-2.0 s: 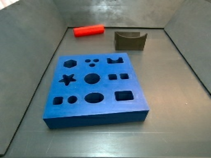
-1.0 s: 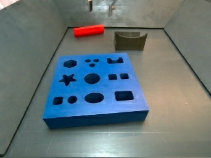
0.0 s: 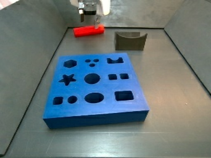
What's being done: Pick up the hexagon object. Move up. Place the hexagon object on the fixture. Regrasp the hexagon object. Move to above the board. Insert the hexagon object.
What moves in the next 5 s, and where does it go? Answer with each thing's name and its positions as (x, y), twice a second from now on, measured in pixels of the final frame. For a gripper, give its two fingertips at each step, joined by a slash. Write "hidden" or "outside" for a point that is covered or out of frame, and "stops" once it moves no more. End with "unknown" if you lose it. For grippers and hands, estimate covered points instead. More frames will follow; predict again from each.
red hexagonal peg: (89, 31) (89, 31) (89, 31) (89, 31) (88, 30) (86, 31) (87, 32) (88, 27) (87, 20) (87, 12) (86, 3)
gripper: (97, 28)/(84, 22) (98, 31)/(86, 26) (93, 35)/(82, 29) (91, 37)/(82, 30) (89, 34)/(85, 31) (88, 35)/(84, 31) (89, 35)/(85, 32) (89, 31)/(85, 28) (89, 24)/(85, 22) (89, 16)/(84, 14) (88, 5)/(83, 3)

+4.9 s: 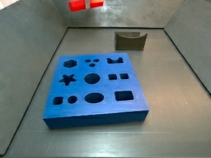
red hexagonal peg: (86, 4) (85, 1) (90, 0) (100, 1) (110, 2) (119, 2) (126, 2) (130, 4) (132, 10) (132, 26) (132, 30)
gripper: (88, 8)/(83, 6) outside outside outside (117, 0)/(107, 1) (125, 3)/(114, 4) (131, 4)/(121, 5) (138, 4)/(127, 4) (137, 14)/(128, 14) (136, 31)/(127, 30) (137, 34)/(128, 34)

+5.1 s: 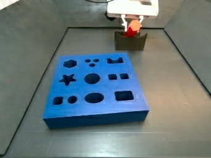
gripper: (137, 34)/(128, 33) (145, 27)/(124, 26) (148, 10)/(126, 9) outside outside outside outside outside outside outside (148, 7)/(125, 6)

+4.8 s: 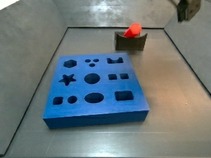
red hexagonal peg: (132, 32) (132, 32) (132, 31) (134, 23) (138, 12) hidden hidden (123, 0) (112, 1) (107, 2) (94, 12)
gripper: outside (146, 18)/(124, 17) (144, 31)/(123, 31) (141, 25)/(131, 26) (145, 7)/(135, 7) outside outside outside outside outside outside

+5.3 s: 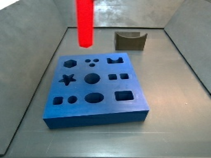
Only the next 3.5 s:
red hexagonal peg: (85, 19) (70, 23) (67, 34) (67, 39) (67, 40) (70, 43) (72, 45) (78, 45)
blue board with shaped holes: (95, 89) (95, 89) (95, 89) (95, 89) (95, 88) (95, 87) (96, 86) (98, 84)
gripper: outside (75, 12)/(60, 8) (77, 23)/(62, 20) (73, 32)/(60, 28) (68, 34)/(56, 30) (65, 37)/(54, 34) (77, 40)/(66, 37) (86, 41)/(75, 38)

